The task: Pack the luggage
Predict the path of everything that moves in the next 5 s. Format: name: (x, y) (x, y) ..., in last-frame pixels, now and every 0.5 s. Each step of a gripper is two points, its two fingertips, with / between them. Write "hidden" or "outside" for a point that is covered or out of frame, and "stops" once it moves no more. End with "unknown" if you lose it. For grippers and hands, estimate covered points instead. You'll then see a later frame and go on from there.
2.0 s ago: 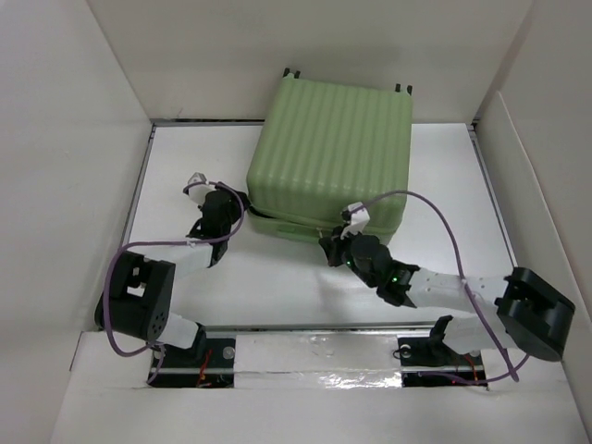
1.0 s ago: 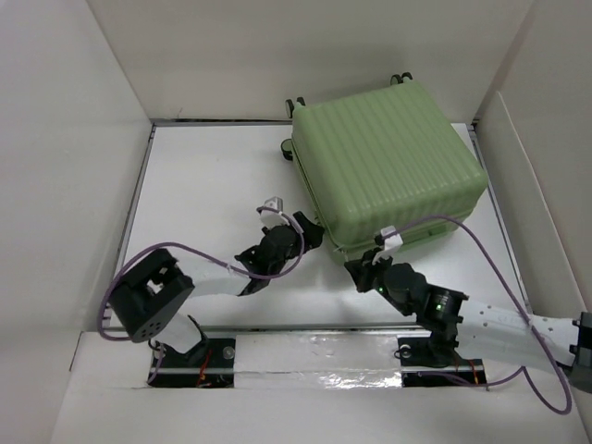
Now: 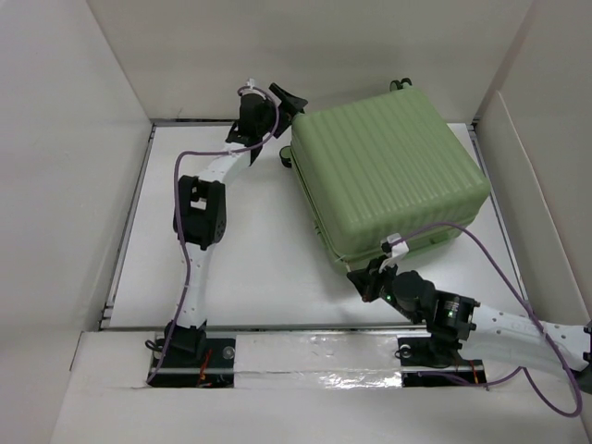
green ribbed suitcase: (386, 175) (387, 175) (388, 176) (388, 176) (388, 175) (388, 173) (391, 171) (391, 171) (396, 169) stops
robot's left gripper: (292, 121)/(307, 102) (278, 127)/(279, 125) (302, 195)/(304, 195) (322, 251)/(327, 251) (334, 258)/(338, 259) (335, 259)/(338, 260) (345, 257)/(348, 258) (345, 257)/(348, 258) (356, 258)/(359, 259) (321, 247)/(341, 248) (274, 135)/(295, 119)
robot's right gripper: (345, 275)/(345, 275) (350, 272)/(350, 272) (360, 262)/(360, 262) (352, 277)/(363, 272) (348, 273)/(361, 270) (347, 271)/(347, 271) (352, 271)/(359, 269) (354, 267)/(356, 267) (358, 270)/(358, 270) stops

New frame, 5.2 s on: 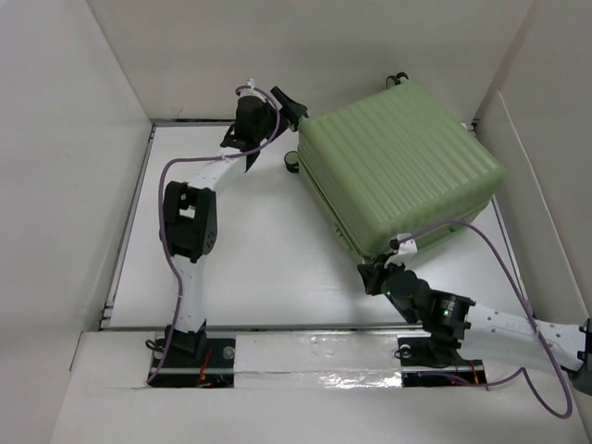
green ribbed suitcase: (396, 169) (395, 170) (368, 173) (344, 175) (340, 175) (372, 177) (406, 178) (410, 177) (405, 185) (399, 192) (388, 192)
robot's left gripper: (286, 125)/(306, 108) (304, 123)/(314, 106) (292, 128)/(297, 114) (236, 186)/(241, 175) (234, 190)/(244, 178) (295, 201)/(308, 197) (329, 201)/(343, 199) (327, 188)/(345, 186) (268, 156)/(288, 146) (279, 153)/(300, 149) (287, 146)/(303, 144)
robot's right gripper: (356, 266)/(356, 266) (353, 267)/(353, 267) (357, 271)/(357, 271) (381, 261)/(381, 261) (340, 258)/(340, 258) (343, 249)/(343, 249) (350, 252)/(350, 252) (337, 237)/(337, 237) (349, 275)/(349, 275) (352, 283)/(352, 283) (351, 283)/(351, 283)

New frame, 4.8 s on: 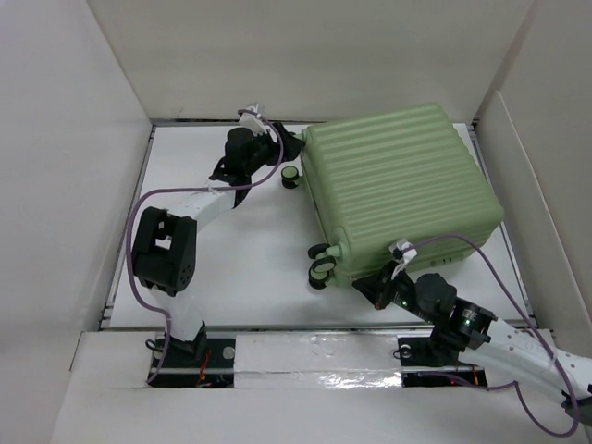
green ribbed suitcase: (399, 192) (377, 192) (355, 191) (336, 168) (328, 158) (331, 156) (328, 154) (321, 154) (331, 155) (341, 154) (338, 154)
robot's left gripper: (283, 146)/(303, 143) (287, 147)/(301, 145) (244, 174)/(258, 169) (284, 221)/(286, 221) (336, 237)/(350, 246) (362, 241)/(374, 250) (340, 231)/(362, 242) (283, 237)/(301, 241) (350, 239)/(364, 246) (338, 230)/(367, 242) (306, 240)/(309, 241)
robot's right gripper: (351, 284)/(351, 284) (353, 281)/(353, 281) (353, 275)/(353, 275) (368, 234)/(368, 234) (367, 240)/(367, 240) (357, 247)/(357, 247) (348, 244)/(348, 244) (331, 247)/(331, 247) (348, 245)/(348, 245) (357, 241)/(357, 241) (354, 241)/(354, 241)

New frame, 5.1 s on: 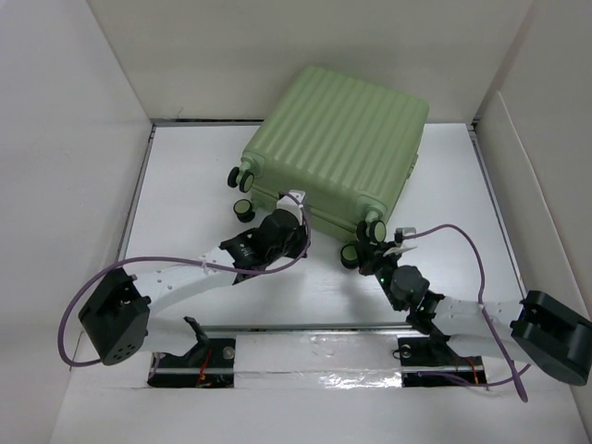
green ribbed suitcase: (338, 154) (340, 154) (352, 154) (346, 152) (346, 152) (348, 153) (383, 158) (425, 166) (409, 168) stops
robot's left gripper: (307, 241)/(310, 241) (369, 218)/(372, 219) (389, 222)/(406, 231) (259, 181)/(286, 178) (243, 196)/(274, 193) (260, 182)/(276, 183) (319, 206)/(335, 208) (360, 209)/(375, 210) (327, 211)/(348, 213) (292, 199)/(313, 200) (296, 238)/(310, 240)
robot's right gripper: (354, 241)/(354, 241) (356, 242)/(356, 242) (367, 232)/(367, 232) (355, 231)/(355, 231) (356, 232)/(356, 232) (357, 232)/(357, 232) (374, 233)/(374, 233) (339, 225)/(339, 225) (291, 240)/(305, 233) (308, 258)/(329, 248) (313, 226)/(337, 219)

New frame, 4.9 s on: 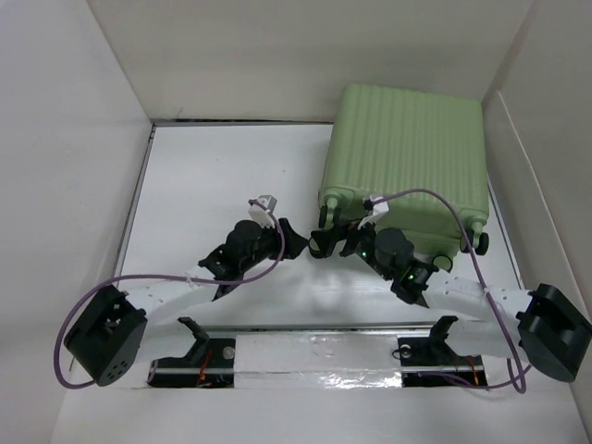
robot's left gripper: (292, 238)/(307, 240) (311, 236)/(324, 239) (319, 218)/(329, 221) (325, 219)/(332, 221) (327, 219)/(331, 221) (327, 220)/(336, 223) (329, 222)/(337, 225) (333, 226)/(336, 227) (307, 209)/(309, 210) (300, 195)/(303, 195) (300, 195)/(303, 195)
robot's right gripper: (313, 230)/(337, 222) (311, 218)/(332, 213) (317, 218)/(337, 214) (315, 220)/(334, 215) (317, 221)/(337, 216) (331, 223)/(354, 213) (332, 225)/(355, 214) (331, 226)/(354, 216) (350, 224)/(350, 224) (324, 232)/(351, 217) (292, 219)/(317, 211)

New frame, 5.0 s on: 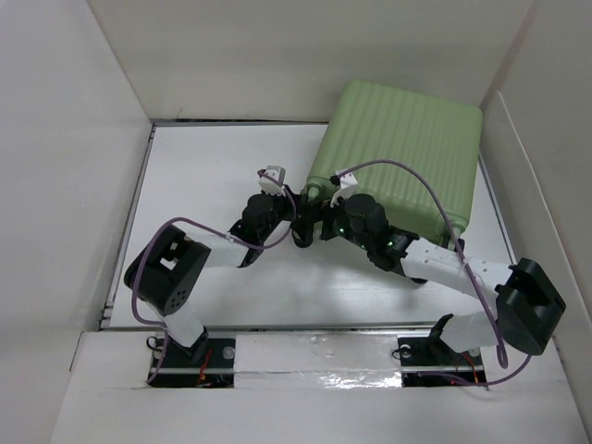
green ribbed suitcase: (397, 168) (396, 167) (394, 165) (393, 163) (391, 161) (389, 157) (390, 158) (401, 160) (422, 162) (439, 164) (439, 164)
robot's left gripper: (300, 195)/(303, 195) (299, 194)/(301, 194) (298, 194)/(301, 195) (296, 193)/(298, 193) (295, 192)/(297, 192) (293, 190)/(295, 191) (292, 190)/(295, 190) (305, 196)/(307, 197) (373, 234)/(375, 236) (367, 219)/(369, 221) (373, 231)/(381, 240)
robot's right gripper: (293, 221)/(318, 212) (290, 209)/(314, 203) (307, 200)/(325, 195) (300, 192)/(318, 189) (301, 197)/(320, 196) (299, 187)/(314, 185) (339, 207)/(340, 207) (431, 206)/(447, 212) (386, 210)/(414, 200) (405, 223)/(437, 222) (393, 232)/(422, 231)

